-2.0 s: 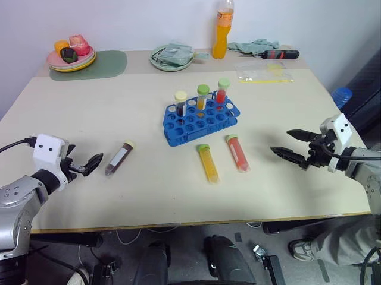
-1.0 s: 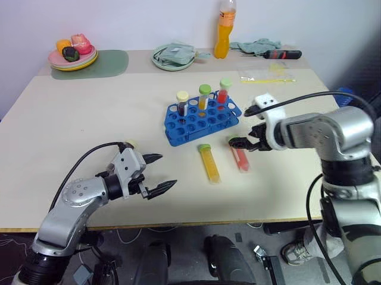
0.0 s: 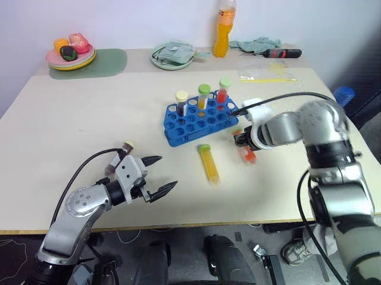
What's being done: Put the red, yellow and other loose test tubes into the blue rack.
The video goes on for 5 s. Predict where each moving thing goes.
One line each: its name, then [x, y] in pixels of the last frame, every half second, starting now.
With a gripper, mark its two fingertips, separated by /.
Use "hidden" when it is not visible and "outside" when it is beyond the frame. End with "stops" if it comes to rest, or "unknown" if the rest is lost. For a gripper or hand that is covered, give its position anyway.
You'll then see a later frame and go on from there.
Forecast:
red test tube with green cap: [245, 146] [238, 100] [232, 99] [229, 95] [229, 93] [228, 95] [226, 102] [231, 104] [228, 103] stops
yellow test tube with green cap: [208, 164] [207, 164] [205, 164] [205, 164] [204, 164] [204, 164] [204, 164] [207, 164] [205, 164] [205, 162] [200, 128]
left gripper: [163, 157]/[178, 181] [160, 144]/[179, 166] [167, 140]/[187, 162] [167, 141]/[187, 162] [166, 143]/[185, 164] [165, 144]/[185, 165] [165, 144]/[185, 165] [152, 143]/[171, 163] [142, 149]/[157, 171] [142, 154]/[158, 176] [143, 151]/[160, 174]
right gripper: [245, 138]/[236, 141] [247, 94]/[232, 93] [241, 91]/[227, 90] [238, 87]/[224, 87] [237, 86]/[224, 85] [237, 87]/[222, 86] [237, 90]/[215, 91] [236, 102]/[215, 108] [213, 140]/[196, 146] [207, 150]/[198, 154] [203, 115]/[193, 119]

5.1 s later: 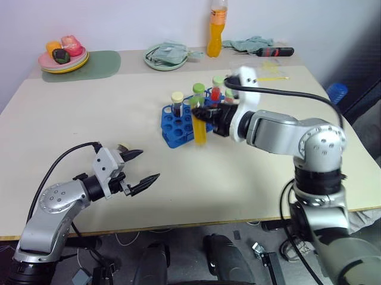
red test tube with green cap: [227, 103] hidden [226, 103] [226, 103] [227, 103] [228, 103] [226, 103] [228, 103] [234, 104] [237, 105] [237, 105]
yellow test tube with green cap: [199, 121] [202, 101] [211, 99] [207, 101] [208, 105] [209, 112] [207, 112] [209, 112] [214, 113] [218, 113] [218, 113]
dark test tube with cream cap: [114, 160] hidden [113, 161] hidden hidden hidden [113, 161] [115, 158] [157, 125] [188, 110] [195, 113]
left gripper: [143, 151]/[160, 173] [150, 144]/[168, 164] [149, 147]/[168, 166] [151, 144]/[170, 164] [148, 143]/[168, 162] [134, 142]/[153, 156] [113, 153]/[124, 161] [112, 155]/[119, 160] [152, 122]/[164, 129] [183, 104]/[196, 111] [189, 106]/[202, 111]
right gripper: [202, 107]/[192, 112] [209, 90]/[197, 92] [218, 89]/[206, 91] [214, 90]/[201, 93] [215, 91]/[201, 95] [215, 83]/[193, 96] [203, 94]/[188, 122] [186, 131]/[178, 162] [208, 136]/[197, 159] [229, 136]/[215, 153] [236, 135]/[220, 151]

